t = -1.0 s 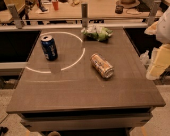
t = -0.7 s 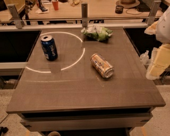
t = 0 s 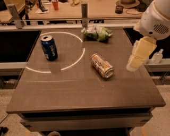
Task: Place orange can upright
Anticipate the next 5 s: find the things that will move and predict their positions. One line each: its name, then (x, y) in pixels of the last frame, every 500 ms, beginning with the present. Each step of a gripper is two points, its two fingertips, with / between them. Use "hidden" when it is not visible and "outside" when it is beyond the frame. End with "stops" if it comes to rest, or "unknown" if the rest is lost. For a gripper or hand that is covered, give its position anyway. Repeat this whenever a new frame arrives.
orange can: (102, 66) (102, 66) (102, 66) (102, 66) (102, 66) (102, 66) (102, 66) (102, 66) (102, 66) (103, 64) (104, 61)
robot gripper: (131, 70)/(134, 29) (115, 65)/(127, 30) (102, 61)/(119, 32) (95, 60)/(114, 35) (90, 63)/(112, 42) (86, 67)/(112, 48) (84, 70)/(113, 52) (85, 70)/(114, 54) (89, 72)/(112, 58) (96, 71)/(109, 61) (97, 67)/(109, 58)

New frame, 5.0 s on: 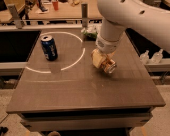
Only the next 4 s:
orange can: (104, 61) (105, 50) (106, 38) (103, 39) (101, 40) (100, 47) (99, 51) (102, 55) (106, 61)
robot gripper: (97, 67)/(109, 58) (97, 55)/(104, 46) (97, 43)/(99, 33) (95, 44)/(98, 32) (94, 46)/(96, 31) (94, 55)/(96, 39) (93, 59)/(95, 44) (96, 63)/(99, 48) (100, 68)/(104, 54)

